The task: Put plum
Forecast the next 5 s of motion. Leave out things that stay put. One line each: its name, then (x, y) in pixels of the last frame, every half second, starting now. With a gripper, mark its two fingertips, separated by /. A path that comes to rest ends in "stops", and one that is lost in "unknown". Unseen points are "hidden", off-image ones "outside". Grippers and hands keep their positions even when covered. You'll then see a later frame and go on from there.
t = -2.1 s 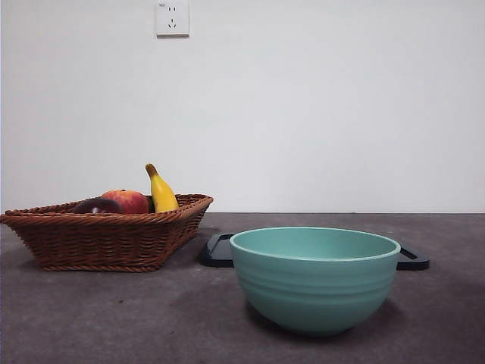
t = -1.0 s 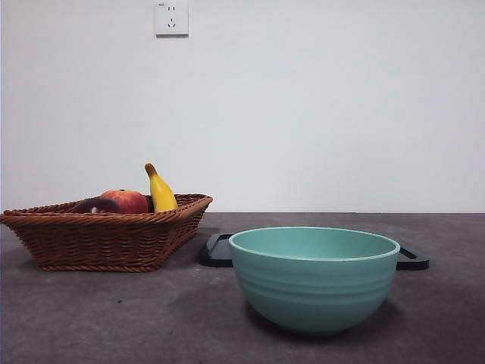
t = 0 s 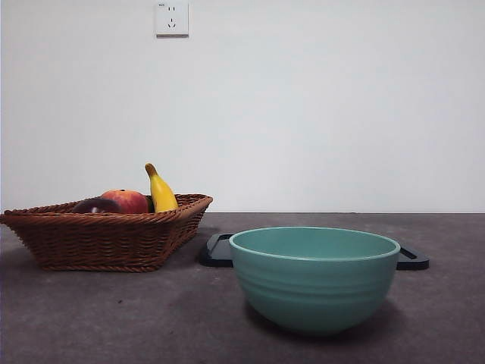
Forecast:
dark red plum: (97, 220) (97, 220) (97, 220) (97, 220) (97, 220) (97, 220) (97, 220) (97, 220) (112, 187) (186, 85) (285, 148)
left gripper: outside outside outside outside (31, 89)/(85, 59) (71, 168)/(124, 158) (72, 213)/(124, 212) (75, 219)/(123, 219) (92, 186)/(133, 183) (158, 86)/(205, 66) (251, 146)/(308, 129)

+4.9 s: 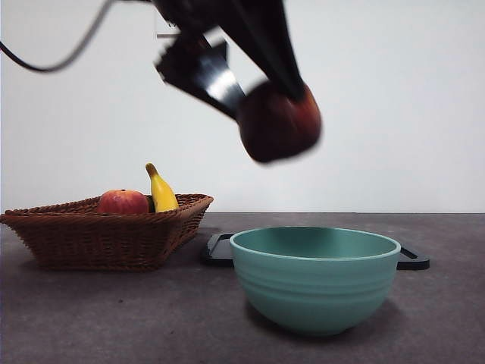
dark red plum: (278, 121) (309, 251) (312, 262) (314, 265) (314, 265) (314, 265) (314, 265) (314, 265) (314, 265) (315, 264) (293, 199)
teal bowl: (315, 280) (315, 280) (315, 280) (315, 280) (315, 280) (315, 280) (315, 280) (315, 280) (315, 280) (315, 278) (290, 210)
left gripper: (244, 121)/(301, 98) (276, 239)/(334, 250) (281, 252)/(340, 262) (259, 147)/(315, 142) (207, 21)/(256, 0) outside (59, 89)/(88, 5) (63, 88)/(92, 4) (64, 87)/(92, 4) (67, 86)/(94, 3) (70, 83)/(97, 2)
right gripper: outside outside outside outside outside outside (413, 0)/(455, 2) (369, 139)/(421, 162) (343, 242)/(381, 244) (351, 252)/(363, 250) (328, 192)/(338, 191)

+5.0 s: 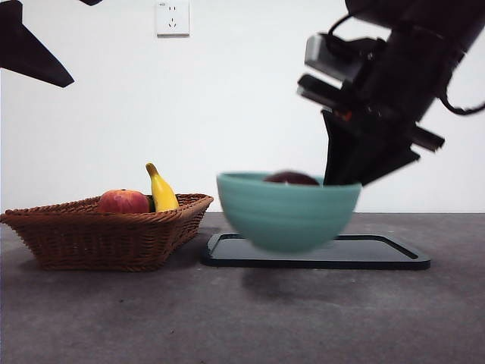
dark red plum: (292, 201) (307, 180) (302, 221) stops
teal bowl: (289, 212) (305, 188) (301, 229) stops
left gripper: (70, 83)/(97, 2) (70, 83)/(97, 2) (70, 83)/(97, 2) (70, 83)/(97, 2) (70, 83)/(97, 2) (71, 83)/(97, 2) (82, 77)/(110, 1) (150, 57)/(185, 0) (238, 90)/(279, 59) (272, 164)/(313, 154) (284, 201)/(324, 198)
right gripper: (327, 193)/(338, 192) (337, 178)/(345, 178) (336, 197)/(346, 199) (354, 92)/(377, 101) (392, 27)/(421, 45) (425, 24)/(450, 54) (432, 31)/(455, 67) (433, 28)/(456, 64) (474, 22)/(480, 59) outside outside

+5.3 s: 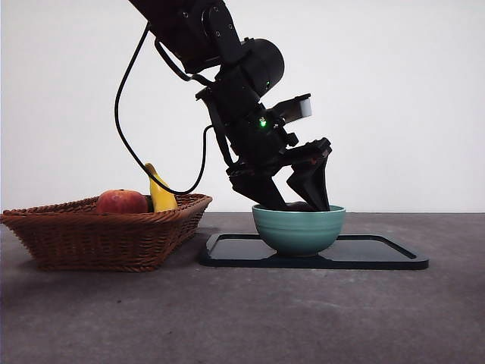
dark red plum: (302, 221) (299, 219) (294, 178) (234, 43) (113, 0) (87, 84) (102, 174) (109, 218) stops
left gripper: (289, 216)/(328, 217) (287, 218)/(320, 219) (281, 176)/(319, 180) (252, 65)/(289, 58) outside (80, 136)/(123, 137) (87, 172)/(128, 173) (96, 216)/(136, 218) (97, 177)/(136, 174) (78, 73)/(117, 63) (40, 13)/(76, 0)

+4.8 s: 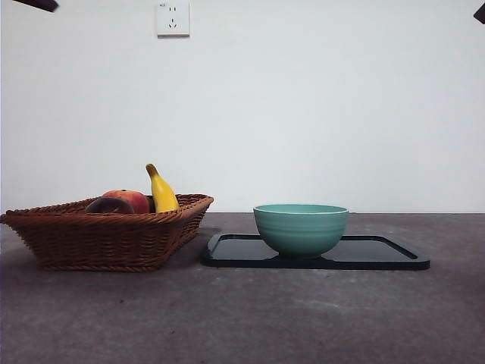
teal bowl: (301, 230) (301, 230) (301, 230) (301, 230) (301, 230) (301, 229) (305, 194) (318, 144) (324, 171) (320, 245) (318, 280)
left gripper: (56, 8)/(95, 0) (22, 19)/(53, 0) stops
right gripper: (475, 17)/(483, 55) (474, 17)/(483, 55) (431, 3)/(459, 18) (356, 68)/(390, 85) (334, 168)/(368, 179) (329, 213)/(351, 218) (340, 184)/(347, 184) (357, 128)/(367, 128) (366, 147)/(378, 147) (361, 218)/(374, 217) (339, 227)/(388, 232)

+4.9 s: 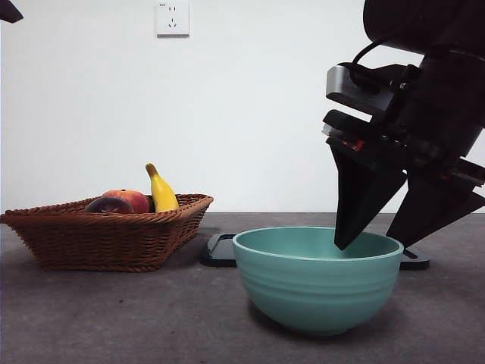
right gripper: (339, 248)/(389, 249) (341, 77)/(386, 105) (480, 37)/(483, 83) (481, 33)/(483, 80) (447, 0)/(472, 11) (443, 0)/(468, 5) stops

